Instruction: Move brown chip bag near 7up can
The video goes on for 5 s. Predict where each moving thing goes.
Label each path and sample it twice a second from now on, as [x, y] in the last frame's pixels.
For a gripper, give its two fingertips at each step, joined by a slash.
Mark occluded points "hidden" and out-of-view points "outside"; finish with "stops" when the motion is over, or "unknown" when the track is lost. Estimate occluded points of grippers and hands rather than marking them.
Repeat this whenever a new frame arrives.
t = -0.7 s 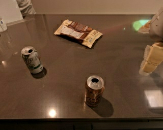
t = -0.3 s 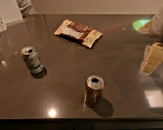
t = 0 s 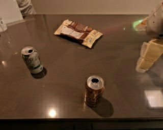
robot gripper: [140, 71]/[136, 28] [131, 63]/[128, 24] [120, 57]/[120, 22] [109, 51]/[111, 20] [99, 46]/[103, 19] [93, 43]/[98, 18] [90, 42]/[96, 19] [87, 44]/[94, 21] [84, 45]/[92, 22] [84, 45]/[92, 24] [85, 45]/[91, 26]

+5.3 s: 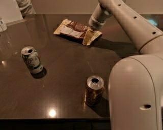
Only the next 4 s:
brown chip bag: [77, 32] [75, 32] [72, 34] [66, 39] [61, 45] [55, 49] [50, 53] [48, 54] [48, 54]
white and green 7up can: [32, 60] [32, 60] [32, 60] [32, 60] [32, 60] [32, 60] [30, 62] [29, 64] [28, 65]
robot gripper: [85, 44]/[90, 27] [84, 41]/[87, 32] [81, 41]/[84, 35] [78, 45]/[80, 39] [74, 52]/[76, 45] [69, 56]/[71, 49] [64, 59]/[66, 52] [61, 60]/[64, 51] [60, 61]/[63, 45]

